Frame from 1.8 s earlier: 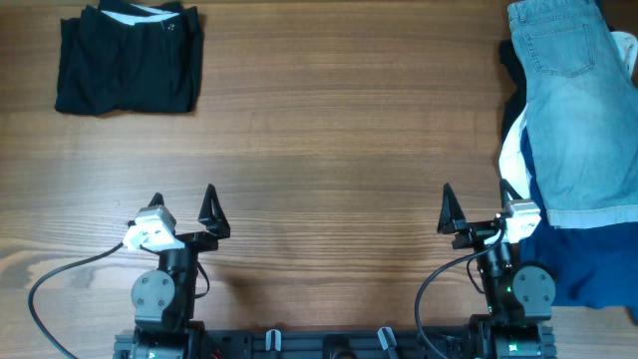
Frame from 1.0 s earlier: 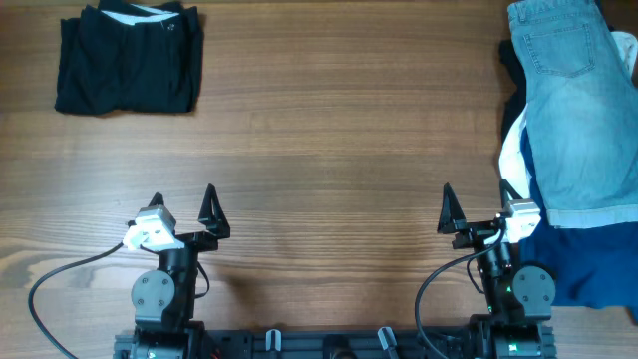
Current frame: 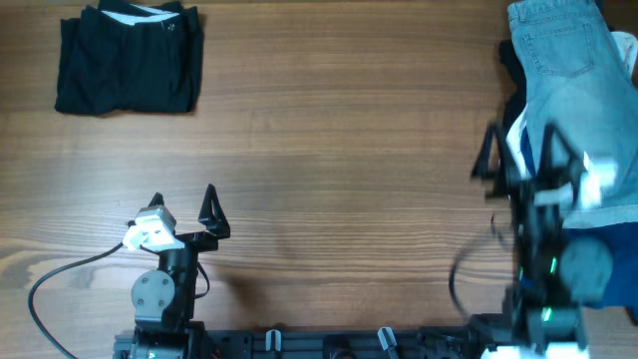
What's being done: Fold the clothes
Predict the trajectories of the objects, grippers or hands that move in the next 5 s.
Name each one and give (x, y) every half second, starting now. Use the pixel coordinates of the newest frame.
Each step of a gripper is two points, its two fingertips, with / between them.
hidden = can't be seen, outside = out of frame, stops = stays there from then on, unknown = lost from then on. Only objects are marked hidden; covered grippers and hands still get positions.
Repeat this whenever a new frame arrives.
light blue denim shorts: (582, 118) (582, 118) (582, 118) (582, 118) (582, 118) (582, 118) (582, 118) (582, 118) (582, 118) (443, 118) (369, 136)
robot's right gripper: (495, 123)/(548, 122) outside (502, 29)/(550, 26) (505, 26)/(551, 21) (508, 32)/(545, 29) (525, 33)/(546, 34) (540, 22)/(543, 23) (534, 12)/(553, 19) (540, 18)/(541, 19) (355, 28)/(355, 28) (194, 136)/(220, 124)

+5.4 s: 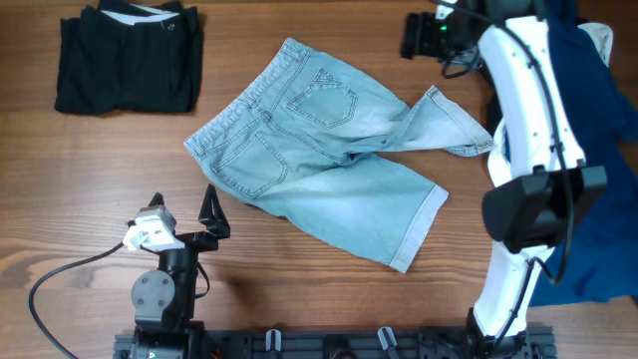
light blue denim shorts: (330, 154) (331, 154) (332, 155) (332, 155) (332, 155) (332, 155) (332, 155) (300, 165) (252, 177) stops
robot's left gripper: (160, 195)/(208, 188) (160, 195)/(208, 188) (160, 195)/(208, 188) (160, 195)/(208, 188) (151, 186)/(203, 182) (197, 144)/(245, 142) (198, 178)/(231, 155) (173, 169)/(173, 169) (124, 198)/(124, 198) (127, 198)/(127, 198) (134, 193)/(134, 193)
robot's right gripper: (402, 50)/(445, 57) (410, 105)/(432, 111) (452, 133)/(455, 133) (418, 158)/(472, 167) (330, 183)/(378, 181) (328, 181)/(376, 178) (331, 188)/(380, 186) (331, 194)/(380, 192) (327, 276)/(373, 268) (330, 286)/(362, 272) (329, 268)/(364, 253)

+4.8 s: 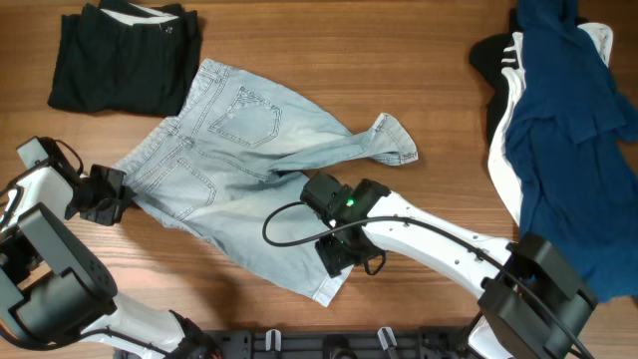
light blue denim shorts: (255, 177) (255, 177) (255, 177) (266, 165) (263, 167) (253, 149) (274, 125) (295, 111) (283, 123) (247, 151) (233, 163)
robot's left gripper: (133, 194)/(133, 194) (135, 193)/(135, 193) (135, 193)/(135, 193) (142, 180)/(142, 180) (140, 187)/(140, 186) (97, 150)/(97, 149) (102, 104)/(102, 104) (83, 73)/(83, 73) (119, 51)/(119, 51) (51, 136)/(88, 97) (77, 143)/(117, 106)
robot's right gripper: (331, 268)/(363, 253) (331, 280)/(370, 271) (346, 275)/(351, 274) (359, 245)/(359, 245) (382, 191)/(383, 191) (423, 121)/(423, 122) (455, 66)/(455, 66) (545, 26)/(545, 26) outside (297, 40)/(352, 43) (327, 88)/(376, 87)

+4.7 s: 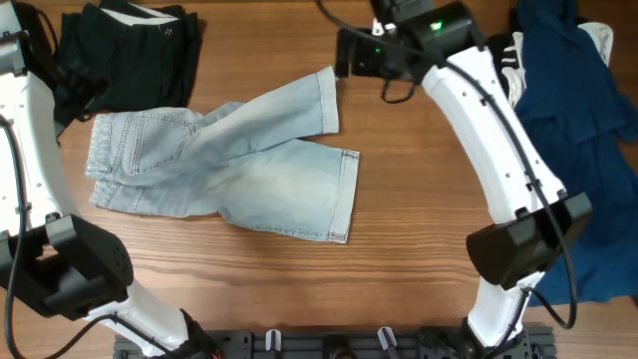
robot's left gripper: (58, 138)/(96, 98) (86, 161)/(123, 127) (60, 170)/(96, 136) (81, 173)/(113, 146) (95, 170)/(113, 156) (94, 171)/(114, 155) (94, 171)/(114, 155) (108, 162)/(108, 162) (98, 150)/(99, 149) stops
robot's right gripper: (340, 62)/(393, 66) (328, 97)/(375, 97) (334, 108)/(378, 105) (331, 105)/(373, 101) (331, 102)/(362, 96) (327, 121)/(353, 117) (327, 124)/(333, 123) (336, 118)/(336, 118) (338, 106)/(364, 106) (326, 141)/(349, 141) (322, 128)/(338, 126)

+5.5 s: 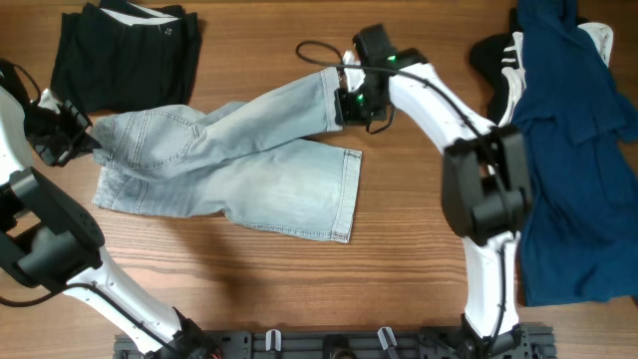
light blue denim shorts: (235, 161) (237, 171) (230, 179) (227, 182) (227, 182) (239, 179) (265, 170) (310, 156) stops
robot's left gripper: (98, 146)/(98, 146) (98, 156)/(98, 155) (82, 174)/(83, 174) (84, 163)/(97, 150) (130, 161)/(131, 161) (120, 195)/(136, 179) (153, 193)/(173, 172) (180, 172)/(206, 153) (140, 166)/(167, 145) (160, 170)/(189, 149) (196, 162)/(197, 162)
robot's right gripper: (338, 119)/(339, 119) (360, 154)/(361, 154) (363, 180)/(363, 180) (336, 171)/(342, 170) (340, 192)/(340, 192) (344, 189)/(344, 189) (386, 164)/(386, 164) (439, 134)/(451, 138) (428, 120)/(456, 128) (426, 114)/(457, 123) (426, 114)/(457, 123)

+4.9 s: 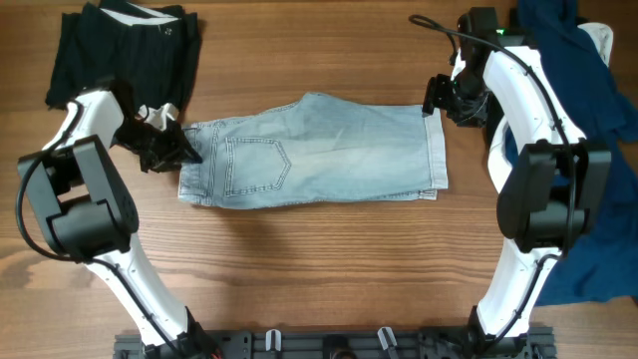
light blue denim shorts: (314, 156) (321, 155) (327, 154) (334, 153) (325, 148) (290, 141) (253, 140) (262, 145) stops
robot's left gripper: (194, 163)/(199, 160) (151, 147)/(152, 146) (229, 103)/(230, 103) (321, 115)/(322, 115) (328, 117)/(329, 117) (189, 106)/(190, 106) (203, 88)/(210, 86) (272, 108)/(286, 107) (156, 108)/(203, 86) stops
robot's right gripper: (426, 114)/(457, 123) (395, 112)/(425, 118) (357, 151)/(371, 151) (361, 151)/(377, 152) (405, 143)/(414, 145) (398, 137)/(406, 139) (370, 143)/(378, 144) (368, 142)/(376, 143) (270, 133)/(299, 139) (275, 138)/(310, 151) (275, 141)/(302, 152)

